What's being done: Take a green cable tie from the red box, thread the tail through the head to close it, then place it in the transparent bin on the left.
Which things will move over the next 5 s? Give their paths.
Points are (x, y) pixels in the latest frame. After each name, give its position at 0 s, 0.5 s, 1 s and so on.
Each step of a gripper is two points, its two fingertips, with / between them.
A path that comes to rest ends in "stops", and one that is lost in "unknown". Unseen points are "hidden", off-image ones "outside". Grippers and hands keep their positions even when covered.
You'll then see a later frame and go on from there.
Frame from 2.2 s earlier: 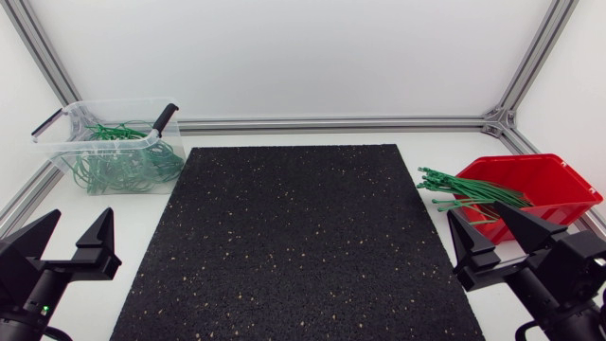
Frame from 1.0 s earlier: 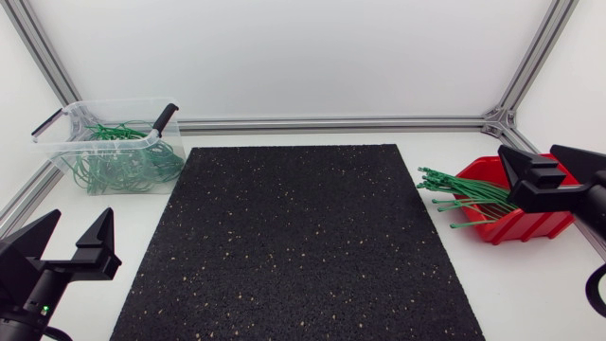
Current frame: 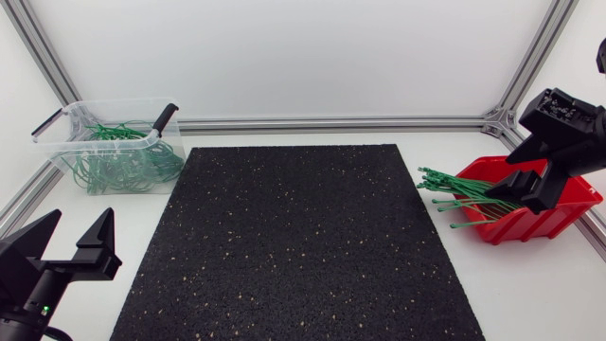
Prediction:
green cable tie: (491, 221) (491, 221) (491, 221) (491, 221) (491, 221) (491, 220) (490, 220) (496, 215) (507, 205) (499, 209) (443, 235)
robot's left gripper: (62, 211)/(118, 210) (64, 211)/(120, 210) (65, 211)/(120, 211) (65, 211)/(120, 211) (65, 211)/(120, 211) (65, 211)/(120, 211) (65, 211)/(121, 211) (66, 211)/(121, 211) (68, 211)/(123, 211) (69, 211)/(124, 212) (76, 210)/(130, 213)
robot's right gripper: (481, 197)/(504, 162) (504, 217)/(497, 177) (483, 243)/(472, 205) (471, 243)/(466, 216) (469, 239)/(468, 221) (467, 231)/(467, 222) (469, 227)/(469, 219) (471, 222)/(471, 221) (481, 190)/(481, 190) (458, 180)/(458, 180) (391, 201)/(391, 201)

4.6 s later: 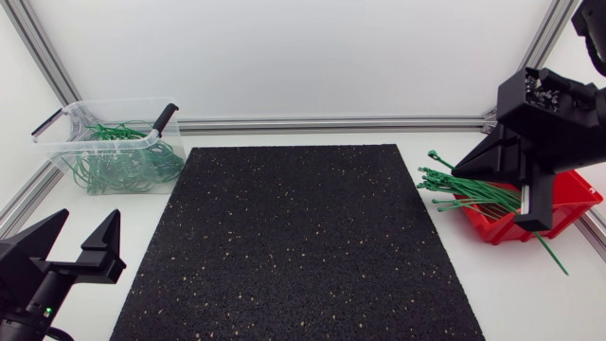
green cable tie: (496, 210) (429, 241) (382, 255) (348, 258) (320, 258) (317, 250) (314, 241) stops
robot's left gripper: (70, 211)/(124, 212) (79, 210)/(132, 214) (100, 215)/(148, 223) (108, 188)/(153, 193) (202, 174)/(223, 186) (255, 160)/(273, 180) (292, 154)/(309, 173) (298, 154)/(313, 169) (304, 155)/(311, 161) (306, 156)/(308, 158) (306, 156)/(307, 157)
robot's right gripper: (449, 177)/(449, 177) (377, 201)/(377, 201) (321, 203)/(321, 203) (295, 203)/(295, 203) (291, 206)/(291, 206) (289, 191)/(289, 191) (293, 176)/(293, 176) stops

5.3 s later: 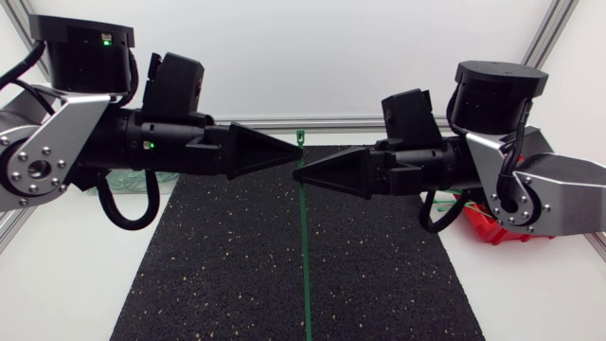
green cable tie: (305, 241) (300, 235) (267, 246) (257, 240) (253, 240) (250, 240) (249, 244) (251, 250) (253, 256) (254, 260) (255, 260)
robot's left gripper: (304, 156)/(304, 156) (285, 143)/(285, 143) (261, 166)/(261, 166) (259, 152)/(259, 152) (259, 155)/(259, 155) (257, 154)/(257, 154) (259, 160)/(259, 160) (262, 162)/(262, 162) (267, 168)/(267, 167) (271, 171)/(271, 171) (273, 170)/(273, 170)
robot's right gripper: (289, 177)/(289, 177) (293, 183)/(294, 179) (297, 225)/(300, 198) (318, 254)/(325, 211) (320, 259)/(320, 201) (323, 215)/(327, 148) (291, 248)/(272, 204) (271, 318)/(236, 302) (255, 339)/(224, 335) outside outside

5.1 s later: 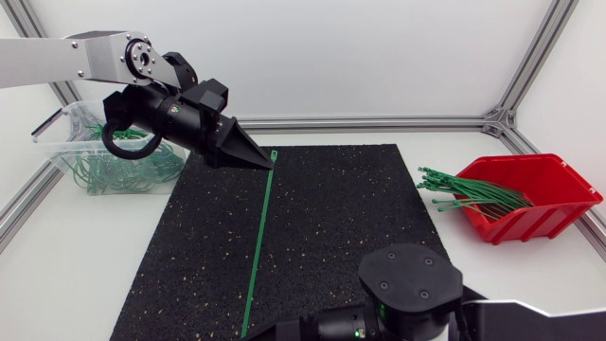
green cable tie: (256, 260) (257, 260) (262, 258) (270, 249) (268, 246) (269, 247) (281, 247) (284, 250) (286, 254) (316, 260) (315, 245)
robot's left gripper: (273, 170)/(273, 170) (272, 172)/(272, 172) (272, 165)/(272, 165) (272, 158)/(272, 158) (273, 156)/(273, 155) (264, 167)/(264, 167) (280, 169)/(280, 169) (281, 161)/(281, 161) (278, 181)/(278, 181) (298, 209)/(298, 209) (290, 198)/(290, 198)
robot's right gripper: outside outside (234, 338)/(234, 338) (251, 308)/(251, 308) (253, 317)/(253, 317) (243, 286)/(243, 286) (272, 286)/(272, 286) (263, 275)/(263, 275) (255, 252)/(255, 252) (305, 248)/(305, 248) (299, 226)/(299, 226)

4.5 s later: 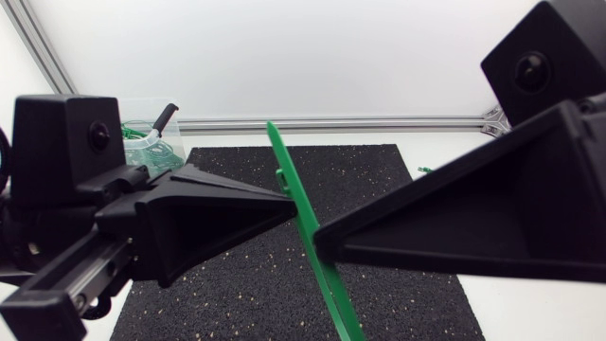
green cable tie: (316, 260) (315, 245) (314, 229) (307, 221) stops
robot's left gripper: (298, 209)/(298, 209) (290, 198)/(290, 198) (279, 174)/(279, 174) (274, 159)/(274, 159) (279, 160)/(279, 160) (279, 155)/(279, 155) (283, 158)/(283, 158) stops
robot's right gripper: (305, 248)/(305, 248) (299, 226)/(299, 226) (286, 164)/(286, 164) (270, 170)/(270, 170) (280, 164)/(280, 164) (280, 183)/(280, 183) (278, 176)/(278, 176) (270, 176)/(270, 176) (274, 180)/(274, 180) (278, 181)/(278, 181) (281, 179)/(281, 179)

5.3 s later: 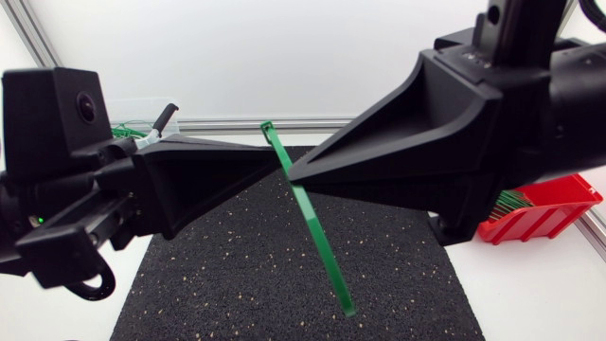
green cable tie: (309, 218) (309, 219) (310, 221) (310, 227) (301, 222) (294, 230) (296, 227) (292, 224) (288, 221) stops
robot's left gripper: (284, 160)/(284, 160) (289, 163)/(289, 163) (291, 161)/(291, 161) (298, 182)/(298, 182) (291, 178)/(292, 178) (286, 191)/(286, 191) (279, 192)/(279, 192) (265, 177)/(265, 177) (269, 184)/(269, 185) (275, 192)/(276, 192) (281, 198)/(281, 198)
robot's right gripper: (281, 178)/(281, 178) (281, 176)/(281, 176) (273, 180)/(273, 180) (273, 171)/(273, 171) (270, 176)/(270, 176) (261, 167)/(261, 167) (259, 166)/(268, 182) (274, 144)/(291, 176) (260, 150)/(277, 172) (244, 165)/(260, 179) (255, 161)/(256, 162)

